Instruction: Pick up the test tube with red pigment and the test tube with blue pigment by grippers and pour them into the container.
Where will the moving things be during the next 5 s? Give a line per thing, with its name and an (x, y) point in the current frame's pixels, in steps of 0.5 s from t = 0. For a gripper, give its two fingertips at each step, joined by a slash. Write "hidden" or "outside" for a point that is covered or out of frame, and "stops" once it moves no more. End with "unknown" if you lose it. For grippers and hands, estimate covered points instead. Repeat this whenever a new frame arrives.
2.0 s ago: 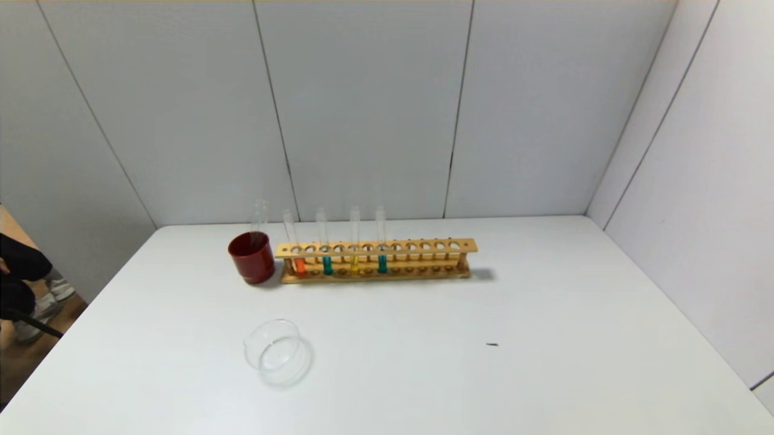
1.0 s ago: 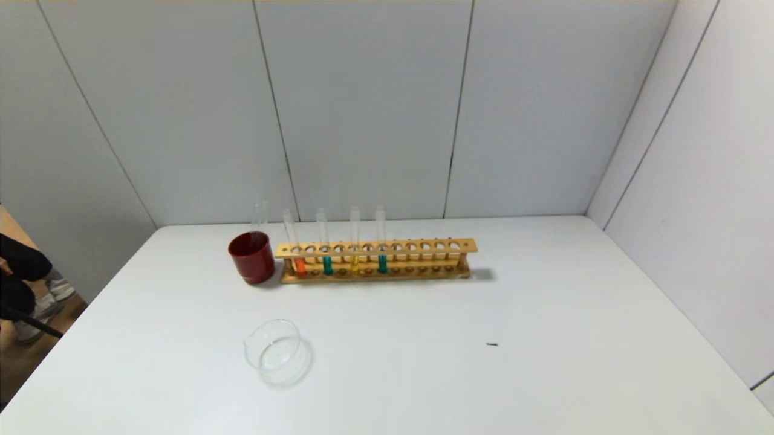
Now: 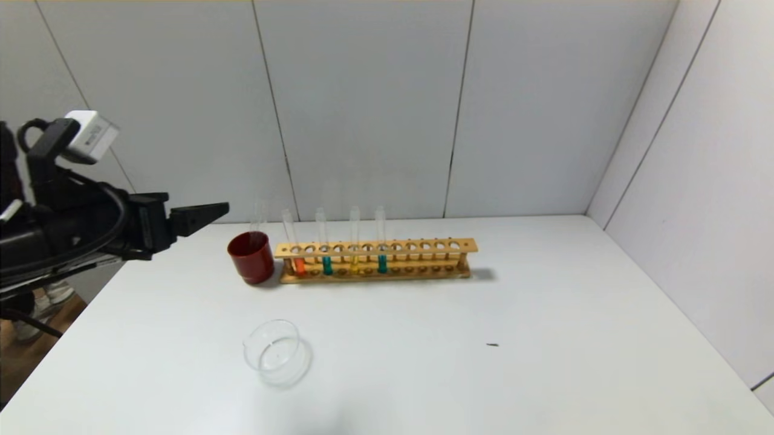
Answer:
test tube with red pigment: (294, 243) (294, 243) (294, 243) (294, 243) (294, 243) (292, 238) (272, 221) (252, 204) (231, 196) (209, 214) (193, 234)
robot's left gripper: (173, 199)/(226, 206) (234, 205)/(278, 211) (255, 218)/(295, 223) (270, 222)/(308, 227) (286, 227)/(306, 230) (297, 227)/(303, 228) (288, 199)/(295, 200) (258, 158)/(266, 160) (235, 186)/(244, 190) (206, 230)/(213, 237) (212, 226)/(218, 235)

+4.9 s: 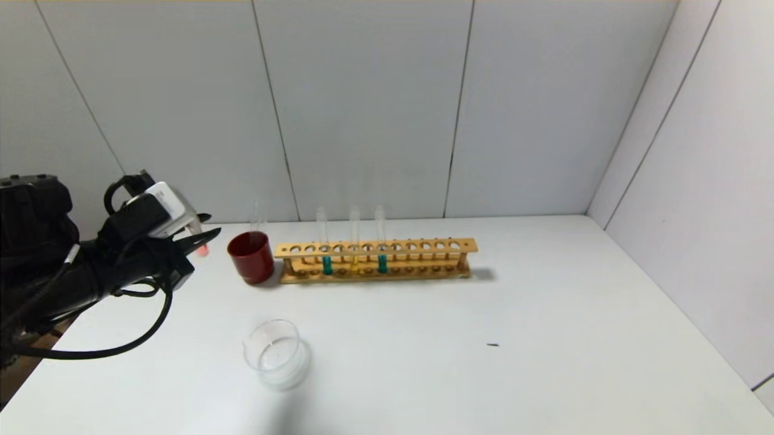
test tube with red pigment: (193, 227) (194, 252) (198, 278) (207, 277) (216, 277) (233, 276) (242, 271) (247, 264) (249, 262) (251, 259) (252, 253)
robot's left gripper: (209, 224)/(216, 233) (218, 248)/(224, 258) (220, 270)/(224, 281) (224, 286)/(225, 296) (236, 280)/(235, 289) (253, 279)/(251, 288) (260, 278)/(257, 286) (264, 273)/(261, 279) (265, 268)/(261, 275) stops

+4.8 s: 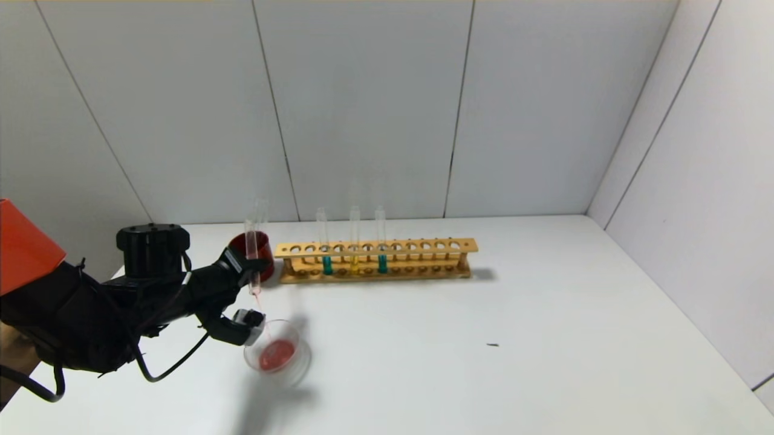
test tube with red pigment: (252, 257) (252, 247) (251, 234) (249, 224) (247, 217) (219, 206) hidden (178, 151) (207, 176) (230, 203) (242, 217)
robot's left gripper: (269, 267)/(265, 273) (270, 261)/(265, 266) (265, 249)/(261, 253) (269, 242)/(264, 246) (265, 236)/(259, 240) (245, 219)/(241, 226) (186, 137)/(192, 147) (176, 131)/(187, 135) (206, 160)/(216, 161) (230, 191)/(238, 192) (246, 212)/(254, 213)

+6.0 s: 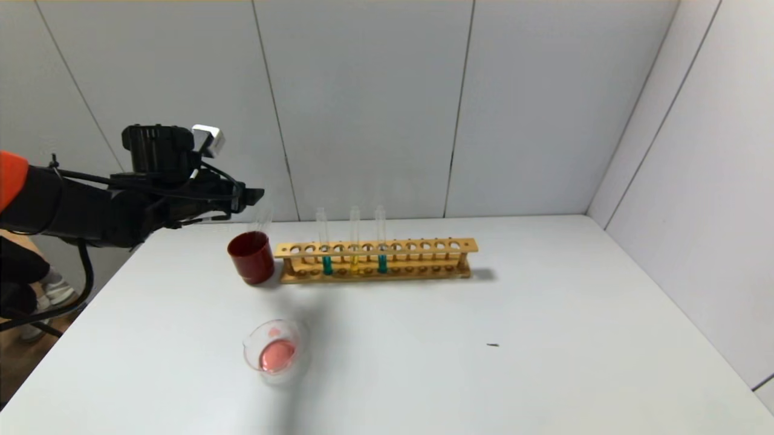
test tube with blue pigment: (324, 242) (324, 242) (324, 242) (324, 242) (324, 242) (324, 242) (321, 231) (306, 201) (269, 182) (219, 209) (208, 229)
robot's left gripper: (214, 185)/(261, 192) (227, 168)/(278, 178) (262, 196)/(312, 210) (283, 214)/(330, 225) (297, 217)/(340, 226) (313, 221)/(337, 226) (322, 220)/(328, 222) (309, 182)/(316, 184) (276, 168)/(285, 172) (230, 202)/(238, 208) (222, 230)/(228, 239)

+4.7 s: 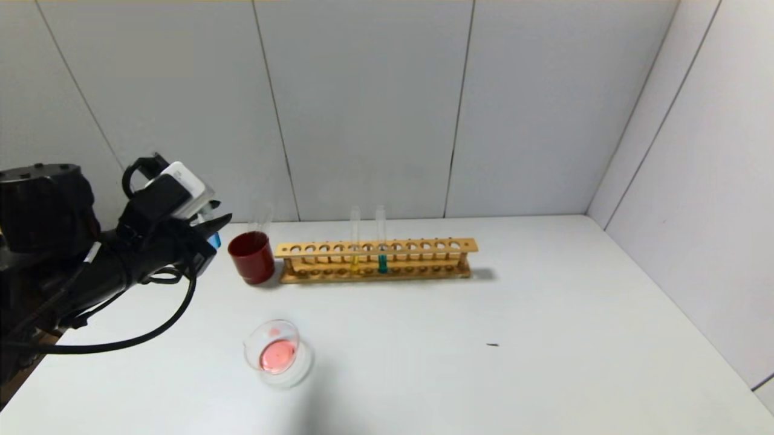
test tube with blue pigment: (203, 217) (210, 234) (217, 251) (225, 267) (238, 270) (241, 273) (241, 276) (243, 277) (246, 277) stops
robot's left gripper: (221, 211)/(229, 218) (229, 241)/(234, 251) (243, 244)/(247, 253) (240, 263)/(242, 272) (256, 270)/(257, 278) (259, 279)/(258, 287) (258, 282)/(257, 290) (259, 284)/(257, 292) (262, 285)/(259, 292) stops

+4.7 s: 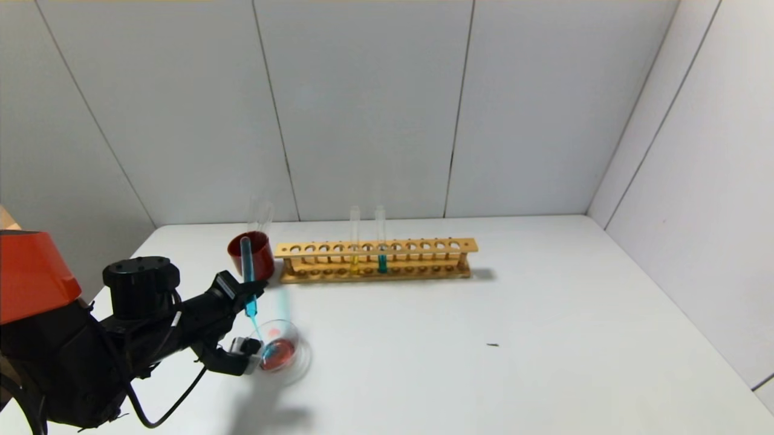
test tube with blue pigment: (249, 277) (253, 276) (261, 275) (263, 268) (267, 256) (264, 251) (234, 220) (185, 161) hidden (213, 180) (238, 197)
robot's left gripper: (266, 288)/(262, 295) (272, 288)/(269, 294) (276, 289)/(273, 295) (280, 282)/(276, 287) (285, 274)/(281, 279) (277, 274)/(273, 276) (279, 268)/(274, 270) (223, 169)/(223, 177) (173, 140)/(182, 149) (213, 163)/(222, 165) (234, 179)/(242, 180)

